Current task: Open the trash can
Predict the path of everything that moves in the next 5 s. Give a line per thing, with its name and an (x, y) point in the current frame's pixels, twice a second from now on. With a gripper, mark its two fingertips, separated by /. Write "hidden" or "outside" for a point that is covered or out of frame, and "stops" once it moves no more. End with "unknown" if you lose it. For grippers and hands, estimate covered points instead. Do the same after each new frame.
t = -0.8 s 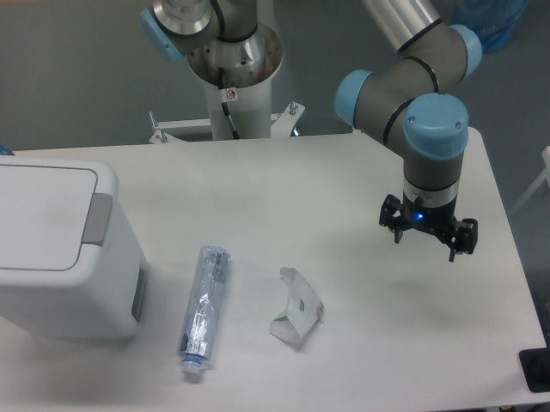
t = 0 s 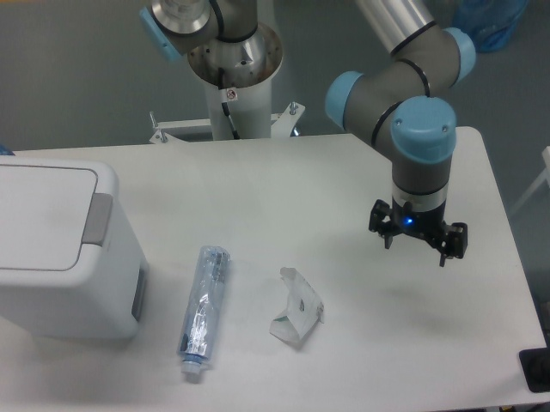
gripper: (441, 261)/(391, 245) (410, 268)/(357, 259) (362, 262)/(306, 257) (306, 245)/(248, 240) (223, 245)/(158, 241) (176, 243)/(108, 236) (170, 227)/(103, 220) (170, 236)/(104, 229) (173, 237)/(107, 230) (173, 232)/(107, 225) (285, 249)/(225, 243)

